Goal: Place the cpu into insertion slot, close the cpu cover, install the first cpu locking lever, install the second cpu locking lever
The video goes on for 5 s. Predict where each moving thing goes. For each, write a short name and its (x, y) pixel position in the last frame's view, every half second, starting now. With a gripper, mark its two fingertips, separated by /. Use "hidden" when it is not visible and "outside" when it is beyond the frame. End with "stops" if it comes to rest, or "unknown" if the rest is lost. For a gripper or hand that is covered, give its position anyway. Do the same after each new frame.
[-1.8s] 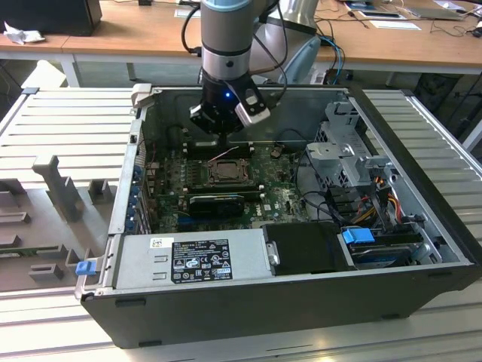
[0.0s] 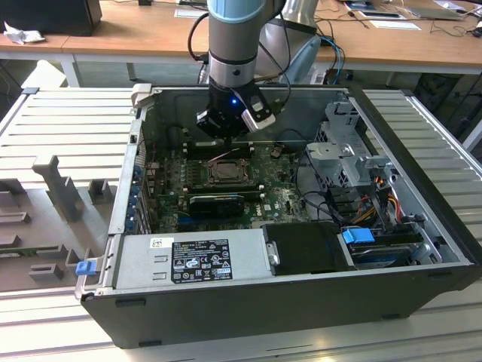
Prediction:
gripper: (227, 150)/(227, 150) (229, 151)/(229, 151) (231, 152)/(231, 152) (232, 153)/(232, 153) (232, 154)/(232, 154) (233, 155)/(232, 155) stops

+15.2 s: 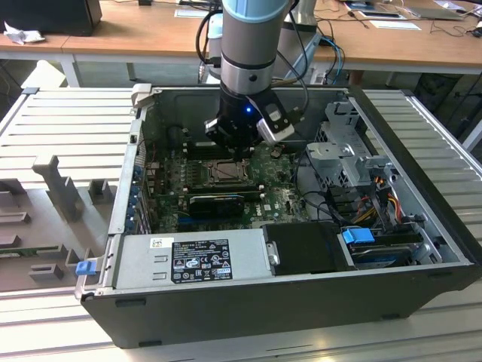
gripper: (237, 160)/(237, 160) (237, 161)/(237, 161) (238, 164)/(237, 164) (237, 167)/(237, 167) (237, 170)/(236, 170) (235, 172)/(234, 172) (223, 173)/(222, 173) (217, 177)/(217, 177) stops

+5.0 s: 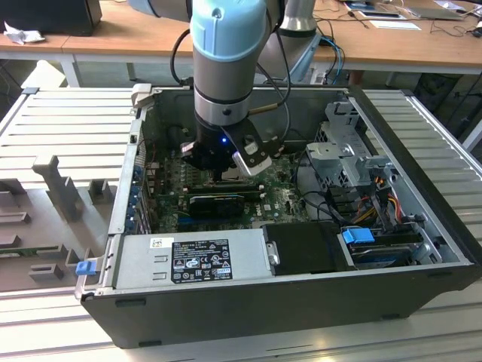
gripper: (217, 179)/(217, 179) (217, 180)/(217, 180) (215, 180)/(215, 180) (214, 183)/(213, 183) (212, 186)/(211, 186) (211, 187)/(210, 187) (208, 186)/(208, 186) (207, 186)/(207, 186) (207, 185)/(207, 185) (207, 183)/(206, 183) (207, 180)/(206, 180)

